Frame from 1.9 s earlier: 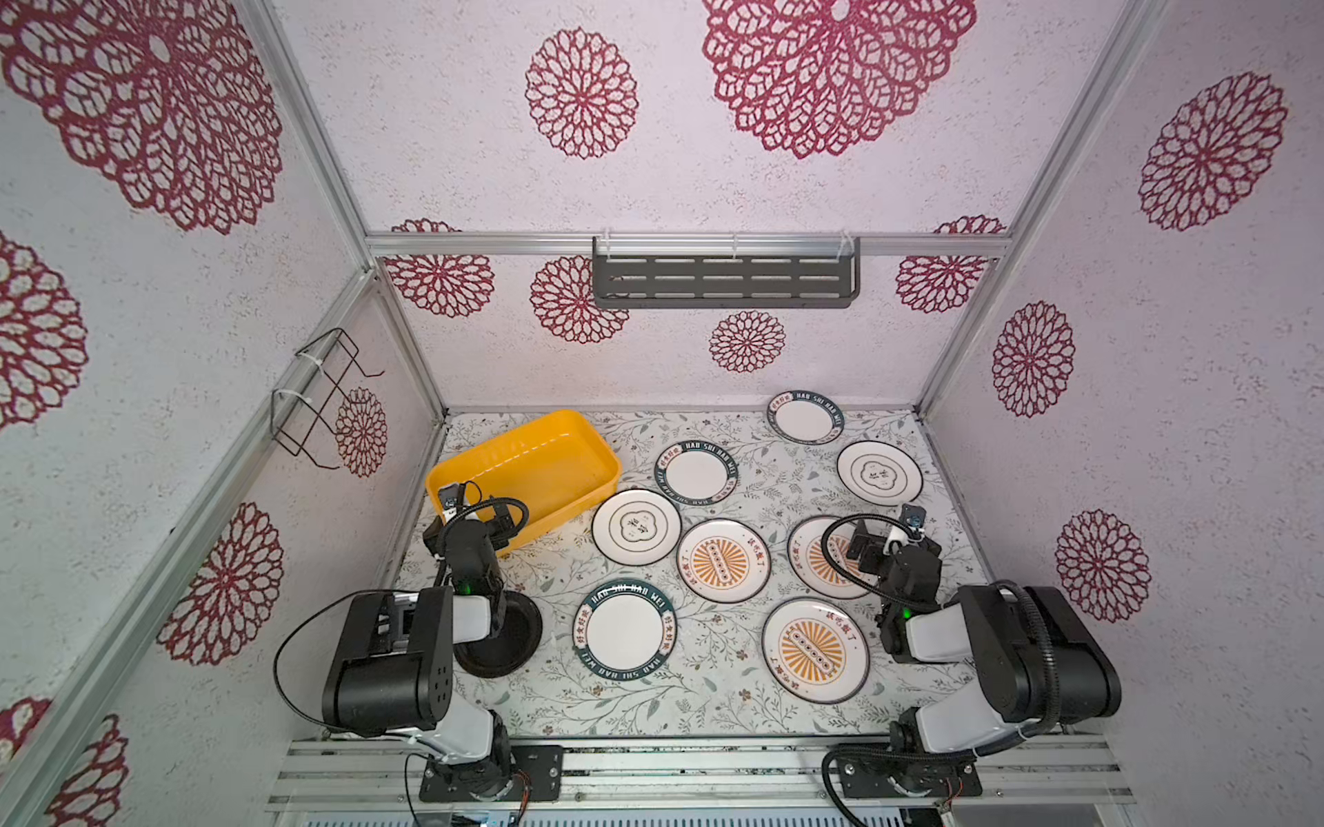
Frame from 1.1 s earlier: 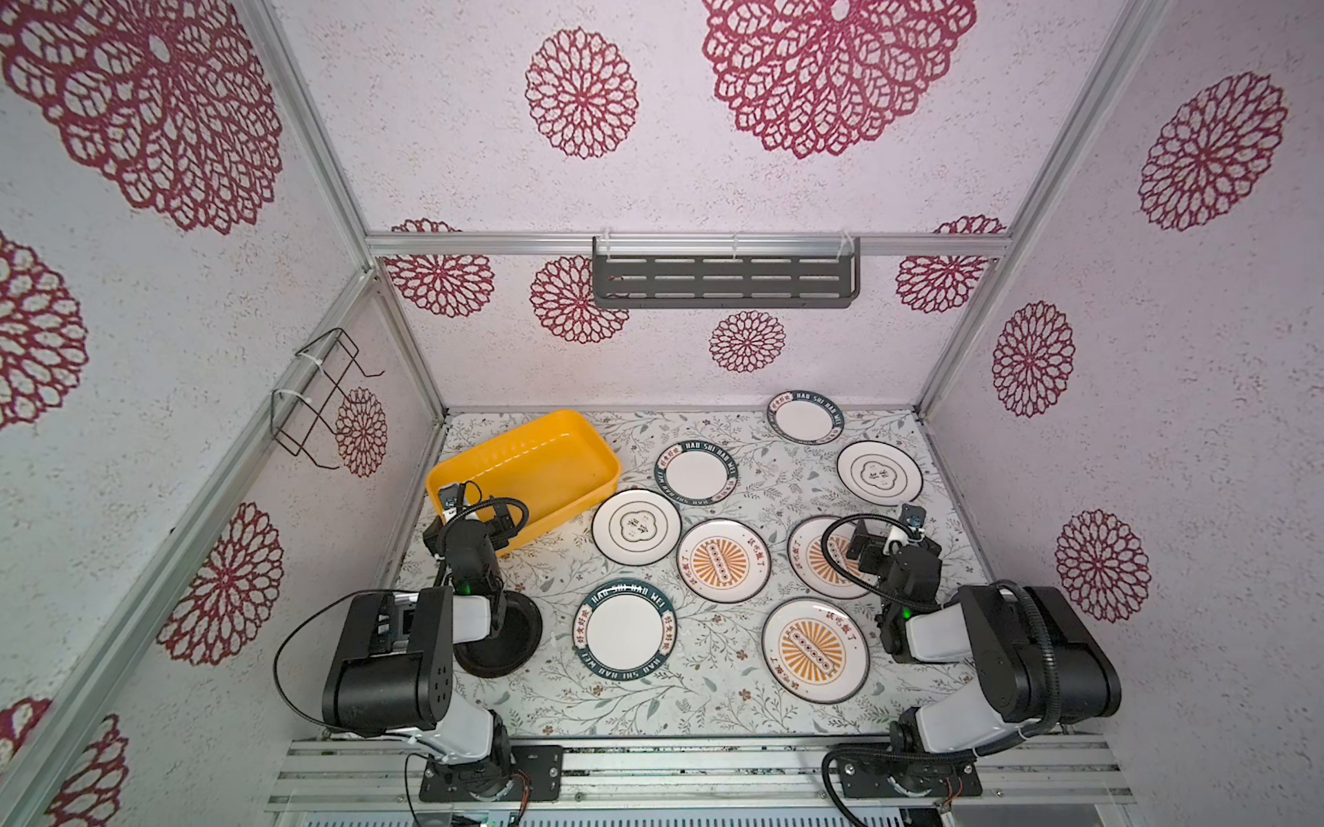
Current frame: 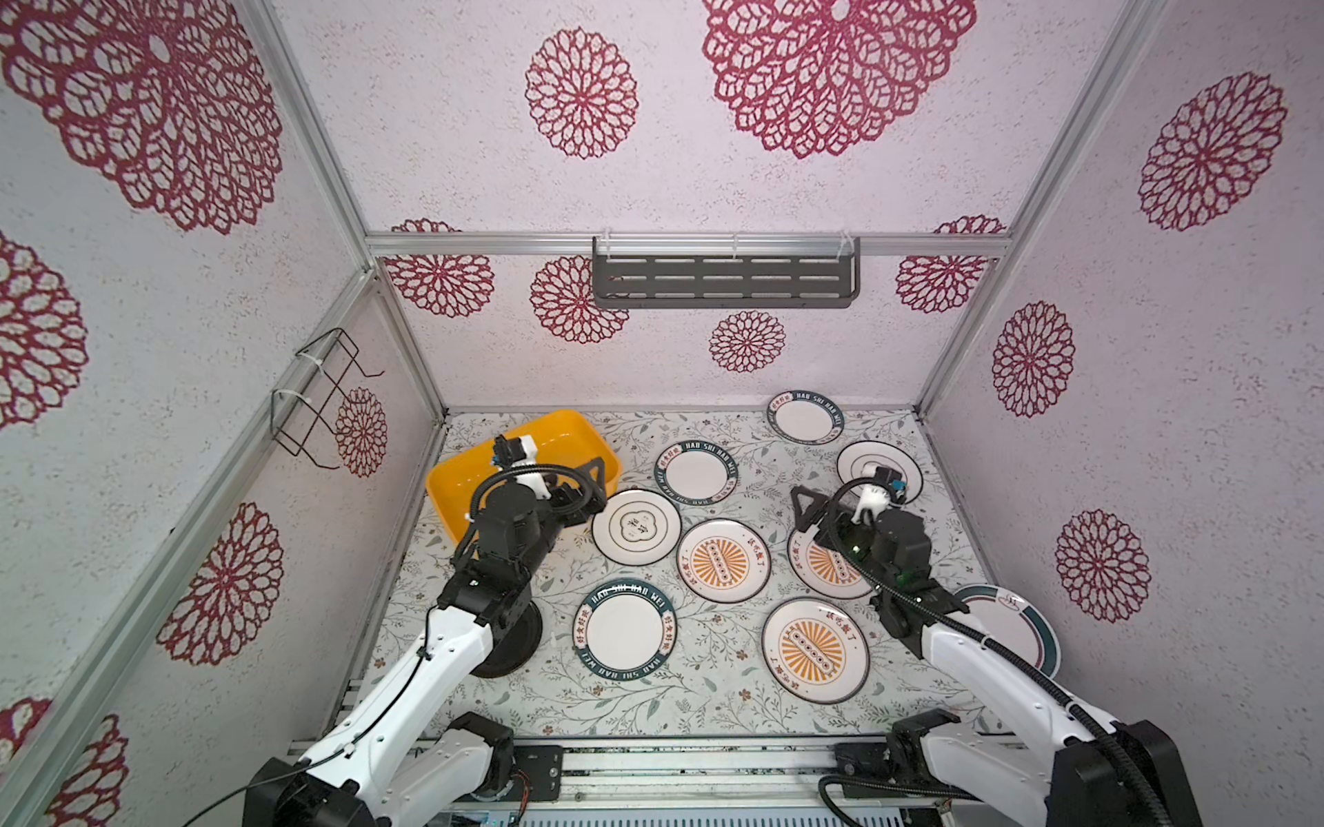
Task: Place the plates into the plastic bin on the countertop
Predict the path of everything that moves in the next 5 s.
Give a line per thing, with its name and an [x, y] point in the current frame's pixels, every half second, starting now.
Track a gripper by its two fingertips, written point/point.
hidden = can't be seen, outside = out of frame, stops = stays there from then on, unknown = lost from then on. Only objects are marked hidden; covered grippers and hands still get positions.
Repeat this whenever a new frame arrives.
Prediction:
small green-rimmed plate with lettering: [697, 471] [697, 471] [697, 471] [697, 471] [697, 471] [697, 471] [693, 471] [694, 473] [693, 449] [672, 453] [645, 467]
left gripper: [563, 473]/[602, 461] [608, 506]/[636, 486] [621, 499]/[637, 471] [613, 480]/[625, 457] [612, 476]/[623, 461] [601, 472]/[614, 456] [595, 469]/[610, 452] [593, 473]/[609, 456] [587, 475]/[602, 459] [585, 478]/[596, 464] [585, 480]/[591, 470]
right gripper: [794, 490]/[805, 527] [746, 514]/[757, 551] [714, 493]/[721, 527] [715, 470]/[722, 495] [722, 465]/[730, 483] [722, 468]/[732, 483] [725, 474]/[734, 489] [729, 479]/[734, 488] [732, 457]/[734, 463] [713, 458]/[715, 465] [689, 468]/[691, 474]

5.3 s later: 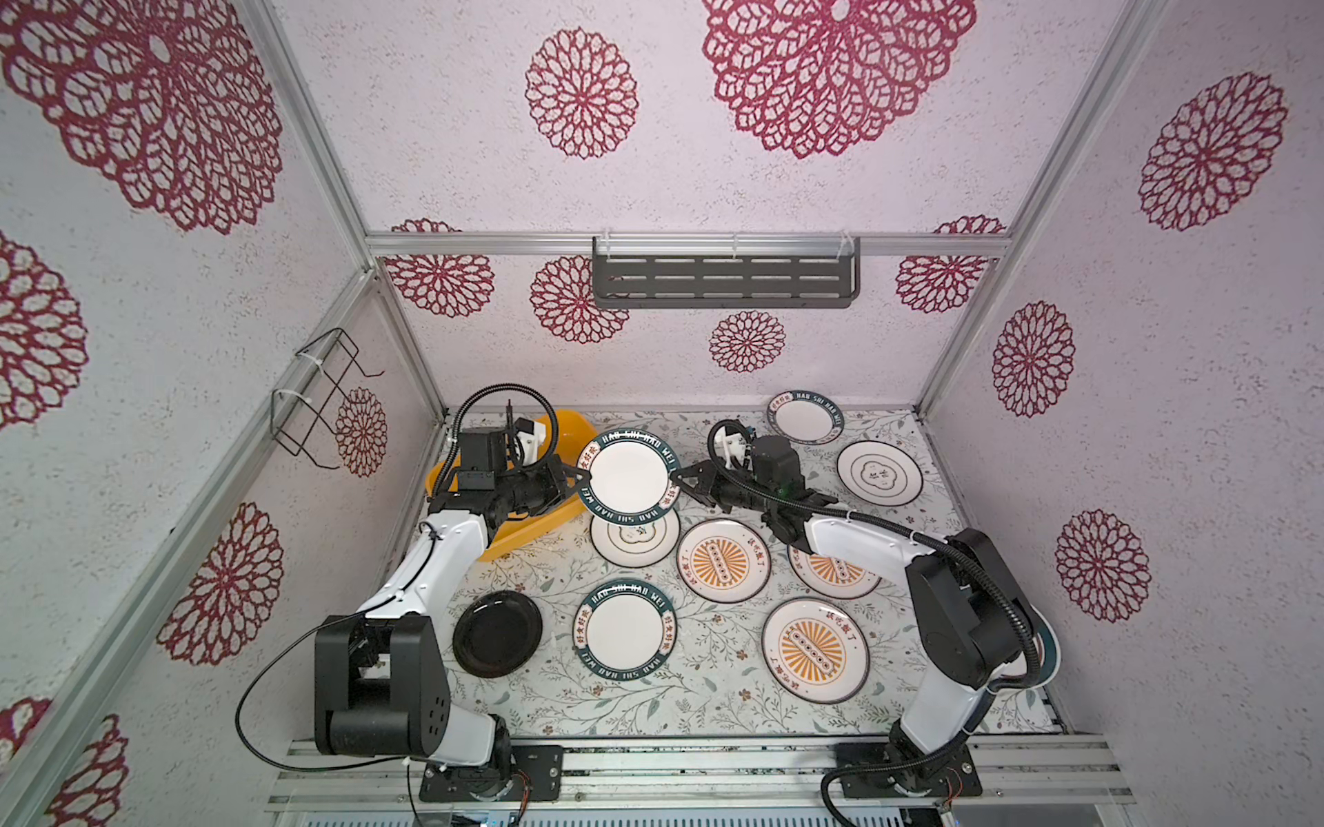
small green-rimmed plate with lettering: [629, 476] [596, 476] [544, 478] [538, 479] stops
left gripper: [585, 482]/[587, 473] [558, 484]/[558, 478] [511, 492]/[509, 486] [506, 491]/[504, 485] [502, 490]/[500, 484] [504, 485]/[506, 468] [531, 463]/[531, 436] [612, 501]/[619, 472] [666, 501]/[678, 472] [711, 496]/[726, 474] [752, 506]/[768, 494]
right gripper: [674, 473]/[676, 480] [680, 446]/[694, 470] [708, 422]/[726, 453] [723, 426]/[738, 457] [739, 431]/[751, 460] [756, 440]/[766, 471] [774, 469]/[782, 500] [799, 504]/[803, 535] [830, 517]/[827, 543] [853, 533]/[847, 554] [858, 553]/[854, 570]

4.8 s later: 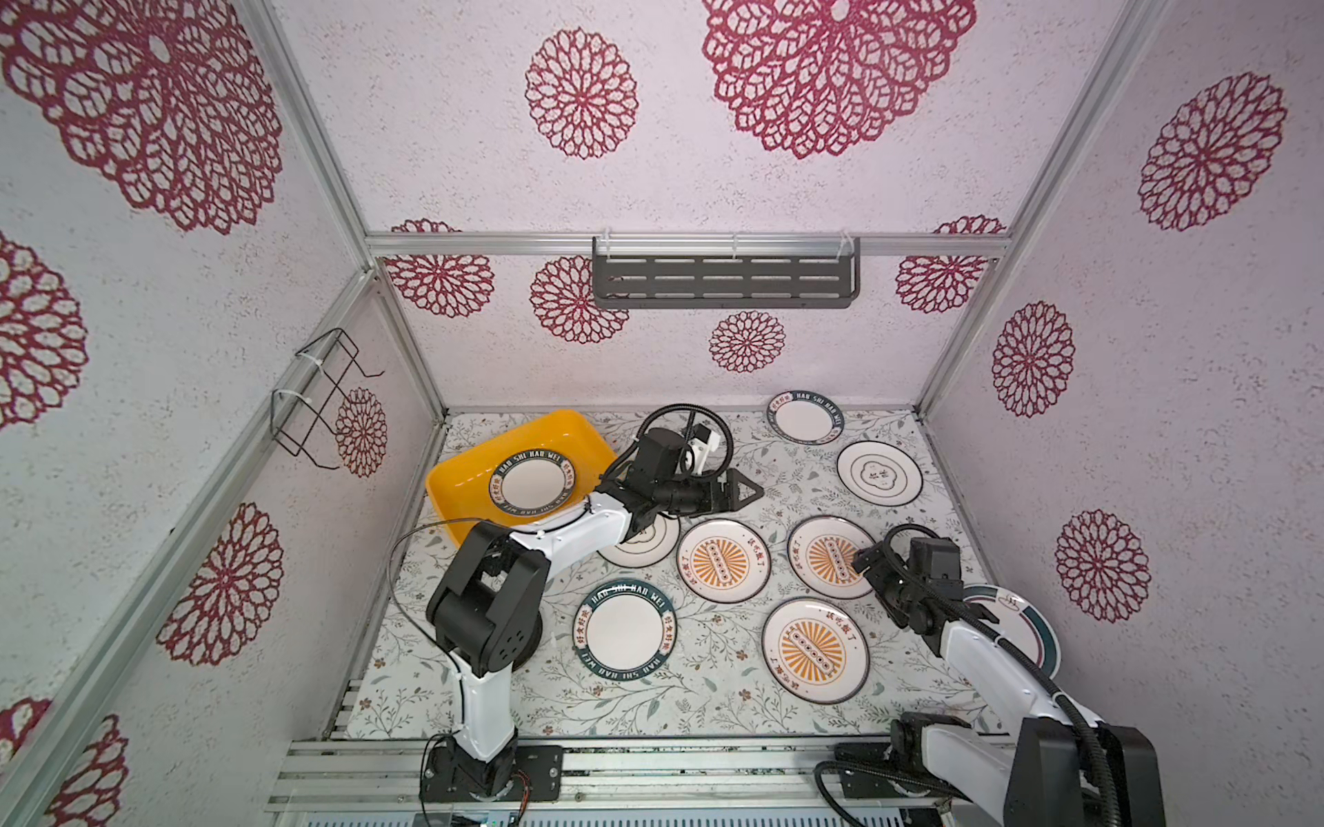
orange sunburst plate: [834, 556] [834, 556] [827, 551] [821, 531] [813, 497] [778, 486] [773, 481] [758, 475] [682, 465] [608, 467] [544, 476]
left gripper: [747, 502]/[763, 490] [759, 511]/[776, 500] [758, 512]/[774, 504] [752, 508]/[768, 500] [743, 500]/[757, 492] [734, 492]/[743, 484] [729, 482]/[731, 475] [713, 475]/[713, 468] [639, 473]/[639, 467] [569, 482]/[568, 476] [510, 497]/[508, 491]
right gripper: [861, 550]/[854, 569] [854, 558]/[854, 573] [856, 567]/[856, 576] [855, 553]/[855, 560] [853, 519]/[853, 526] [821, 502]/[821, 509] [816, 497]/[818, 507] [800, 478]/[810, 500] [763, 461]/[777, 490] [740, 456]/[756, 488] [728, 459]/[747, 491]

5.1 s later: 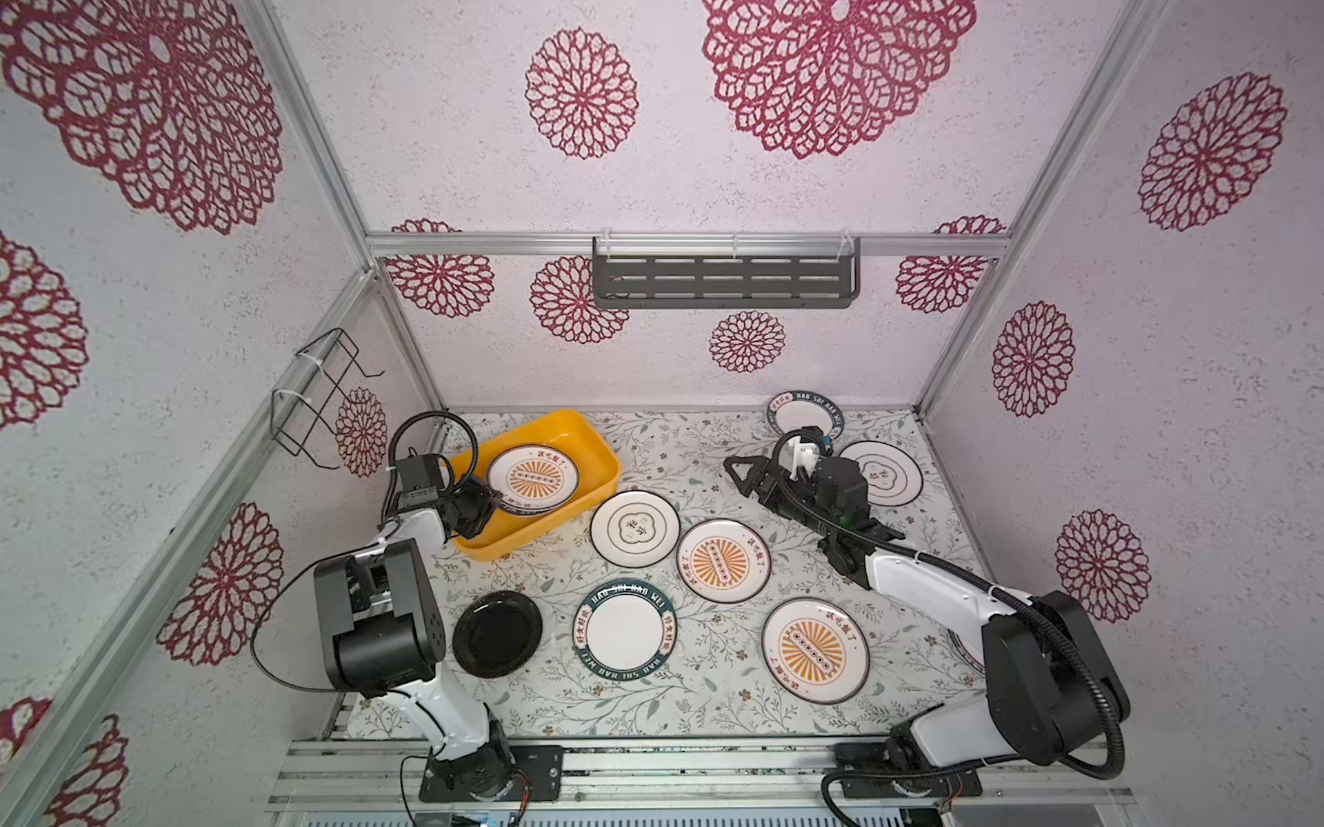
left gripper: [499, 500]/[496, 494] [500, 497]/[498, 491] [501, 496]/[503, 487] [502, 490]/[509, 476] [527, 470]/[535, 449] [592, 451]/[600, 420] [701, 492]/[718, 473] [740, 497]/[759, 482] [747, 490]/[766, 475] stops
right gripper: [726, 459]/[745, 492] [728, 466]/[745, 497] [727, 464]/[744, 495] [729, 468]/[743, 497] [754, 483]/[760, 509] [809, 502]/[803, 527] [879, 552]/[892, 575] [959, 579]/[966, 603] [1010, 623]/[997, 661] [992, 637]/[986, 665] [986, 647]/[984, 662]

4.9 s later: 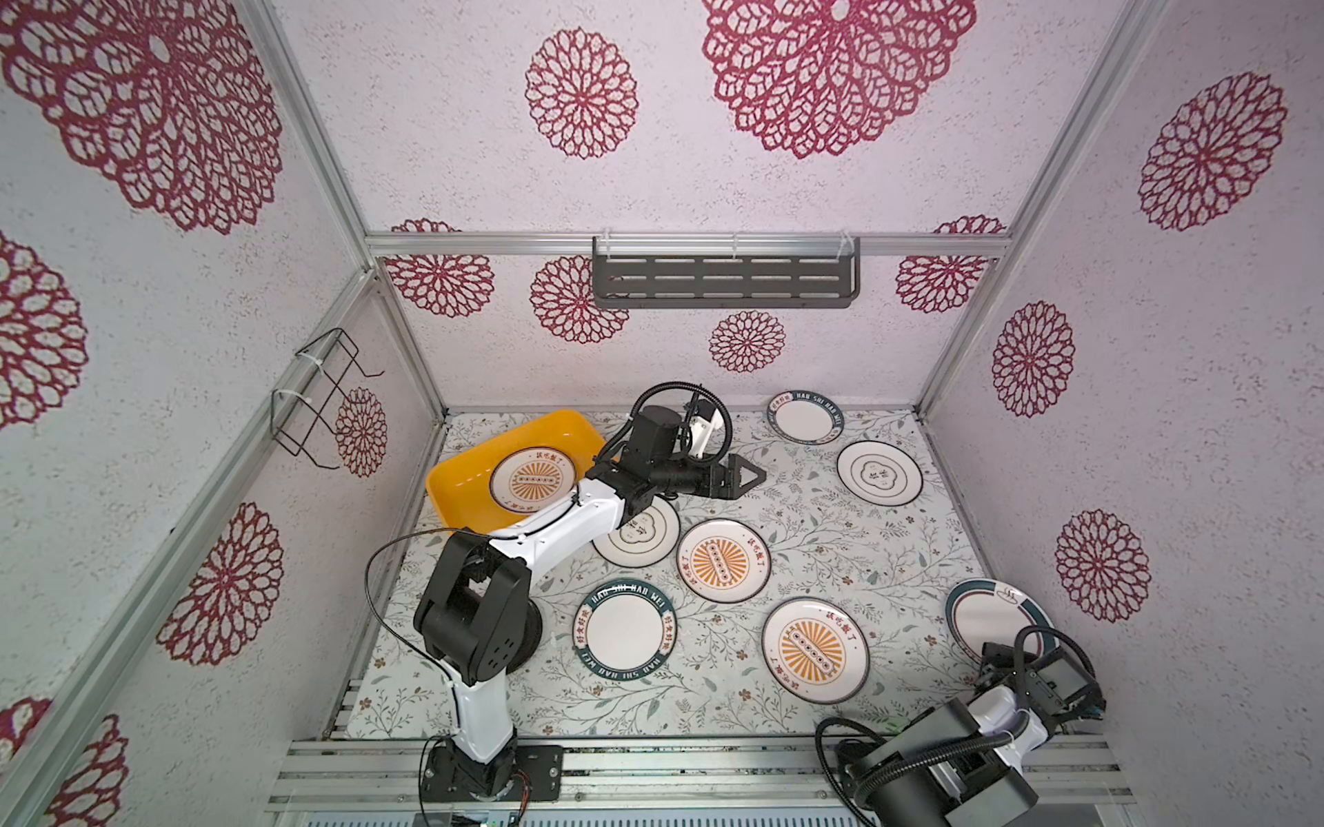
plate with green and red rim bands: [1001, 629] [991, 616] [966, 606] [916, 533] [815, 490] [765, 480] [756, 477] [753, 476] [728, 473] [621, 455] [538, 465]
left gripper: [749, 488]/[765, 476] [747, 490]/[763, 478] [747, 492]/[763, 480] [745, 494]/[761, 482] [730, 486]/[745, 476] [724, 488]/[732, 478] [717, 477]/[717, 471] [714, 471]/[714, 465] [687, 476]/[687, 469] [583, 467]/[583, 461] [505, 486]/[503, 480]
right gripper: [987, 647]/[985, 664] [985, 645]/[983, 657] [976, 639]/[974, 649] [945, 569]/[945, 577] [861, 513]/[861, 521] [811, 492]/[811, 500] [800, 486]/[805, 499] [792, 480]/[805, 500] [778, 463]/[794, 490] [763, 455]/[782, 484] [720, 455]/[739, 482]

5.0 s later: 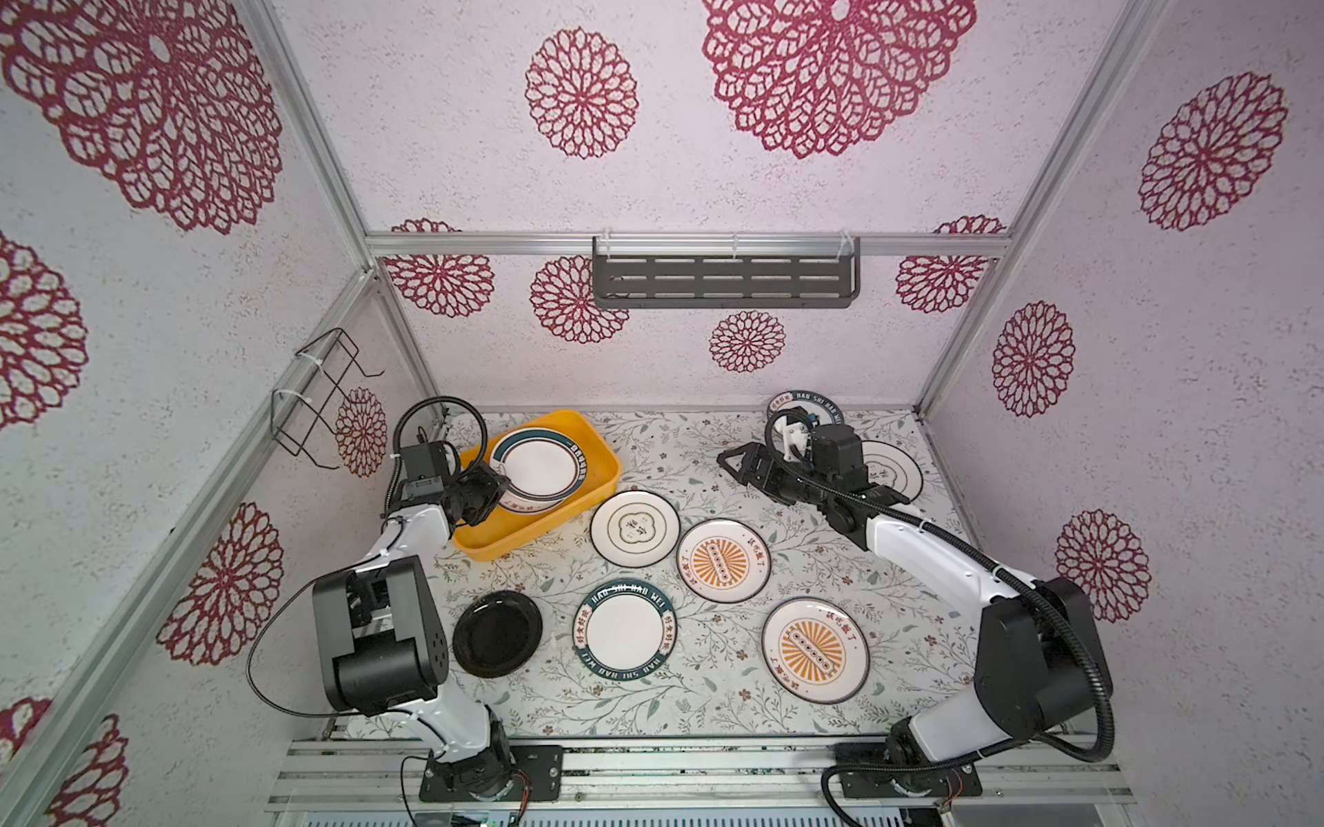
left gripper: [505, 486]/[503, 480] [503, 492]/[501, 486] [503, 490]/[501, 484] [501, 492]/[504, 478] [486, 480]/[492, 461] [517, 465]/[513, 438] [631, 496]/[643, 473] [691, 528]/[707, 509] [740, 576]/[757, 561] [753, 599]/[769, 587] [766, 621]/[780, 614]
right gripper: [720, 455]/[739, 482] [724, 453]/[741, 480] [740, 459]/[754, 485] [744, 461]/[757, 488] [755, 473]/[770, 502] [780, 488]/[790, 517] [832, 560]/[815, 587] [850, 575]/[832, 602] [849, 572]/[834, 600] [846, 566]/[839, 595] [843, 561]/[844, 591]

